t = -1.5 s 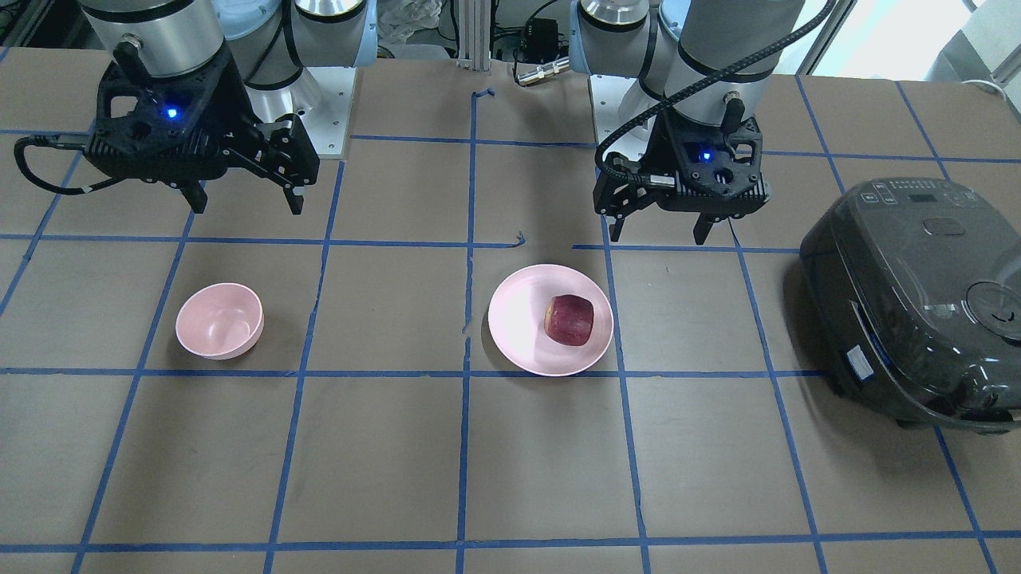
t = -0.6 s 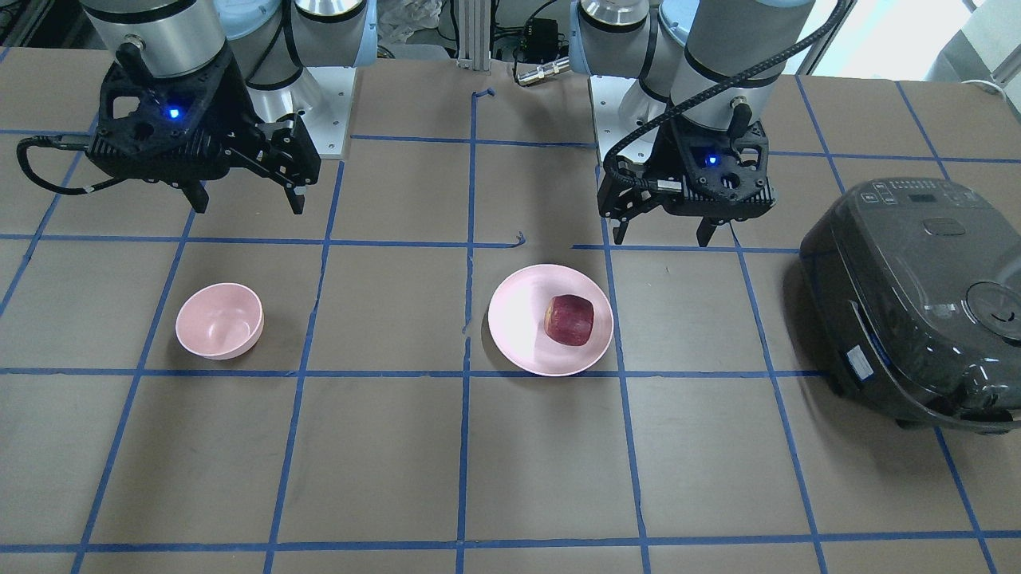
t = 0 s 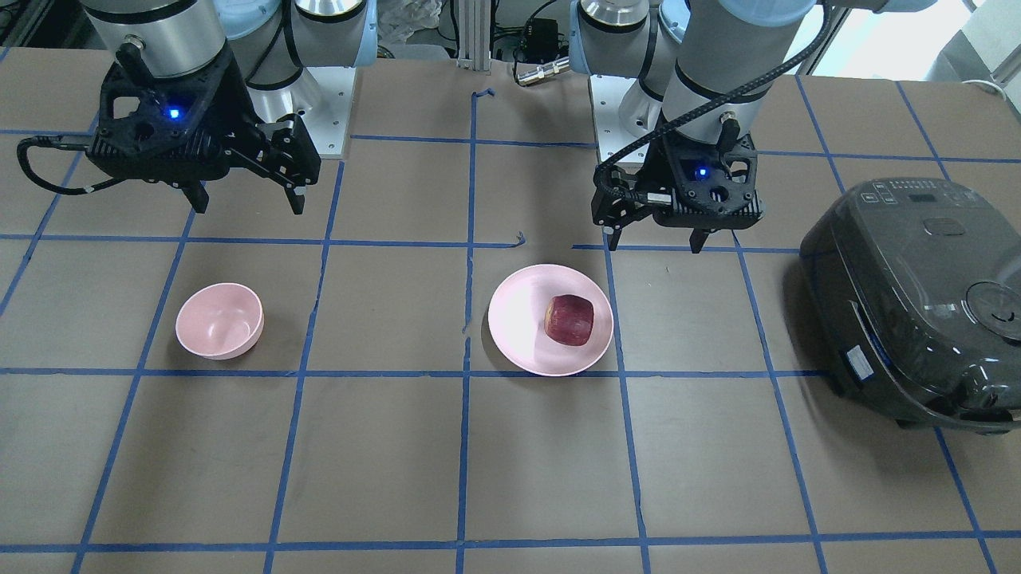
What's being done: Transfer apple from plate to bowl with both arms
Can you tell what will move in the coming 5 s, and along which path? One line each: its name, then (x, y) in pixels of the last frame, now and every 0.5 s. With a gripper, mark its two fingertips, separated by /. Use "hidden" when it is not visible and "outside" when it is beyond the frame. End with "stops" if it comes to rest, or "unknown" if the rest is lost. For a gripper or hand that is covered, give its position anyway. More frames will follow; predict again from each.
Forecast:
small pink bowl: (219, 320) (219, 320) (219, 320) (219, 320) (219, 320) (220, 320) (222, 319) (225, 318) (264, 320) (312, 323) (349, 323)
robot's left gripper: (692, 248)/(617, 247) (679, 258)/(606, 257) (643, 273)/(572, 268) (625, 288)/(561, 283) (603, 324)/(545, 319) (598, 334)/(543, 329) (595, 334)/(542, 330) (594, 333)/(542, 329) (592, 328)/(542, 324) stops
robot's right gripper: (296, 207)/(209, 206) (294, 206)/(206, 204) (293, 206)/(206, 205) (297, 213)/(213, 212) (280, 270)/(208, 269) (219, 303)/(159, 303) (216, 316)/(170, 318) (197, 320)/(192, 320) (192, 321)/(190, 321) (252, 328)/(250, 328) (325, 318)/(323, 318)

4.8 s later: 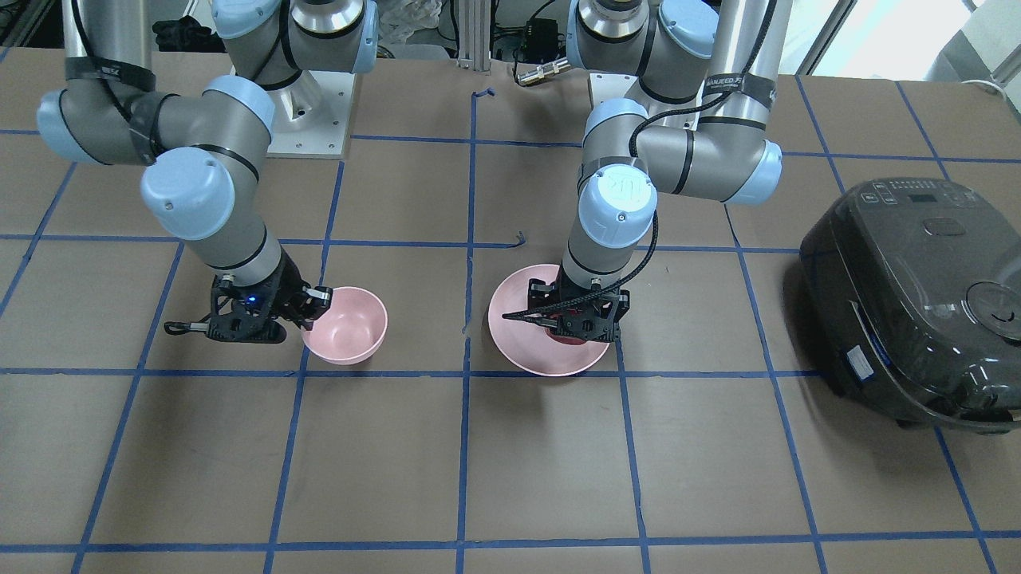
red apple: (568, 319) (568, 318) (568, 318) (568, 317) (568, 316) (568, 316) (566, 313) (564, 311) (556, 307) (548, 303) (547, 305)
small pink bowl: (345, 325) (359, 318) (373, 310) (385, 305) stops
robot's left gripper: (588, 328)/(547, 324) (588, 326)/(546, 322) (589, 325)/(548, 321) (591, 324)/(549, 319) (591, 323)/(549, 319) (591, 323)/(549, 318) (590, 323)/(548, 318) (588, 317)/(544, 312) (580, 314)/(536, 309) (568, 310)/(524, 304) (569, 313)/(525, 307)
robot's right gripper: (308, 323)/(306, 323) (344, 310)/(342, 310) (352, 303)/(350, 304) (358, 305)/(322, 306) (316, 294)/(248, 292) (239, 257)/(159, 249) (218, 224)/(133, 216) stops

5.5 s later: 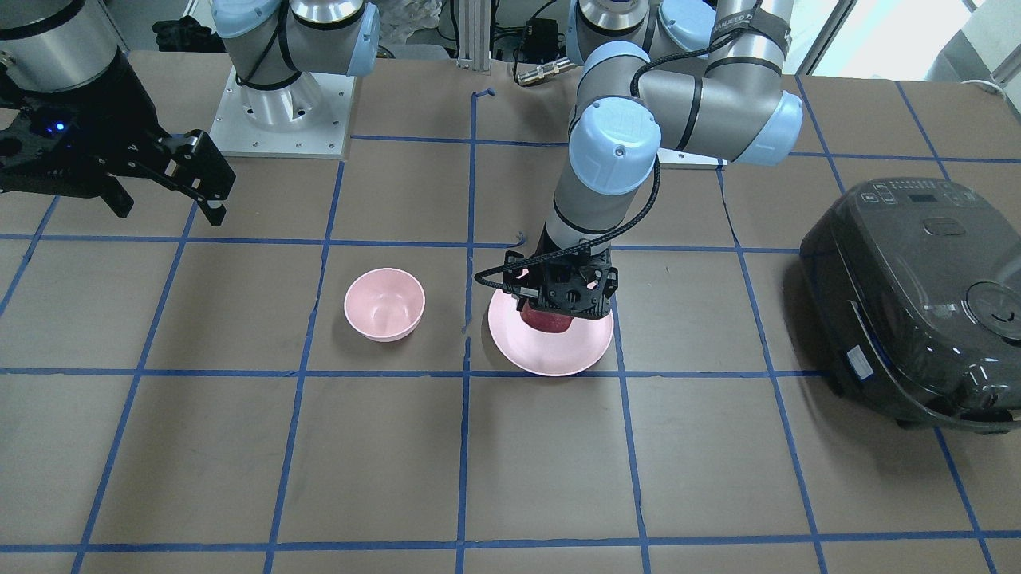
red apple: (547, 308) (546, 309) (546, 309) (546, 308) (546, 308) (540, 307) (531, 305) (520, 302) (506, 297) (491, 291) (443, 282)
robot's left gripper: (569, 315)/(523, 309) (567, 317)/(521, 311) (567, 317)/(521, 311) (568, 317)/(522, 311) (567, 316)/(521, 309) (565, 315)/(519, 309) (557, 313)/(511, 308) (541, 309)/(495, 305) (532, 303)/(485, 297) (509, 297)/(461, 294) (458, 282)/(409, 278)
robot's right gripper: (217, 219)/(132, 211) (217, 219)/(132, 211) (217, 219)/(132, 211) (217, 219)/(132, 211) (217, 219)/(132, 211) (217, 218)/(131, 211) (217, 217)/(131, 209) (218, 216)/(132, 209) (229, 212)/(142, 206) (245, 209)/(158, 204) (247, 209)/(160, 204)

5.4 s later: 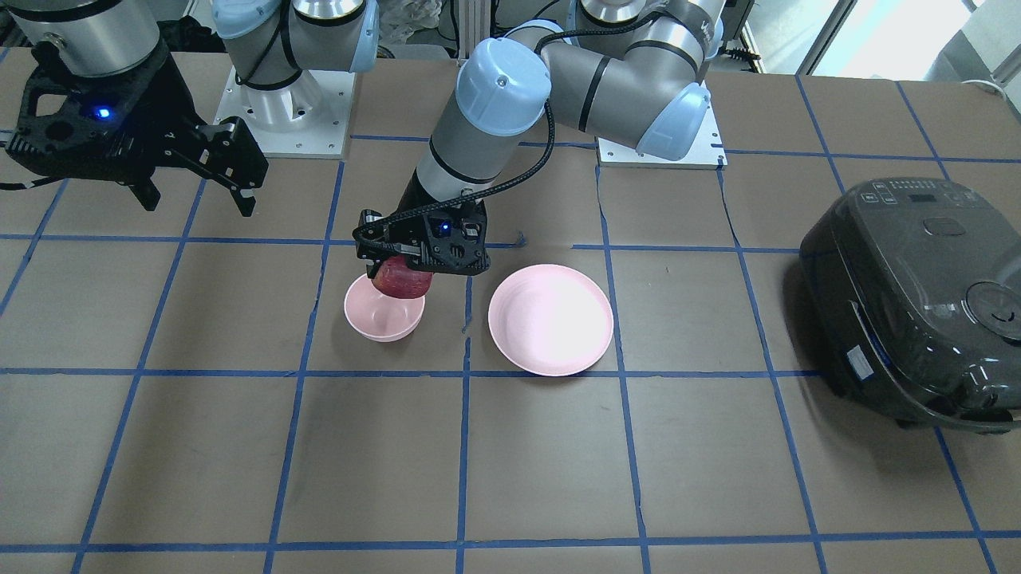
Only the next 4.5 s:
red apple: (402, 274) (397, 284) (393, 294) (380, 301) (341, 297) (354, 304) (377, 313) (385, 316) stops
small pink bowl: (385, 305) (385, 305) (385, 305) (378, 304) (352, 303) (363, 305) (380, 308) stops
robot's left gripper: (423, 281)/(374, 278) (414, 291)/(368, 290) (408, 305)/(364, 304) (415, 304)/(361, 303) (426, 302)/(365, 299) (512, 307)/(449, 299) (583, 300)/(517, 291) (607, 275)/(539, 264) (645, 257)/(574, 248) (681, 248)/(608, 243)

